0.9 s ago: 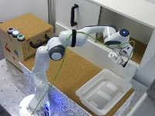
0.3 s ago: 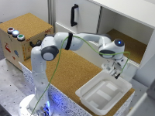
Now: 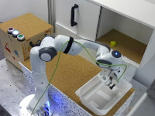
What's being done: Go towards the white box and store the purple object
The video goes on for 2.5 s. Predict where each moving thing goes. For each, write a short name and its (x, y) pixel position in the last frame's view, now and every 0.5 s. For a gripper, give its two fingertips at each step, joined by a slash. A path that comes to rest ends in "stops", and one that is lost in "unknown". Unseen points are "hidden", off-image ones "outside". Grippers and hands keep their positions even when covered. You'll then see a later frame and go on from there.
small purple cube: (111, 79) (109, 86) (110, 89) stops
gripper: (114, 79)/(111, 76) (112, 86)/(109, 84) (113, 88)/(110, 86) (113, 80)/(106, 75) (109, 62)/(101, 58) (110, 50)/(101, 47)

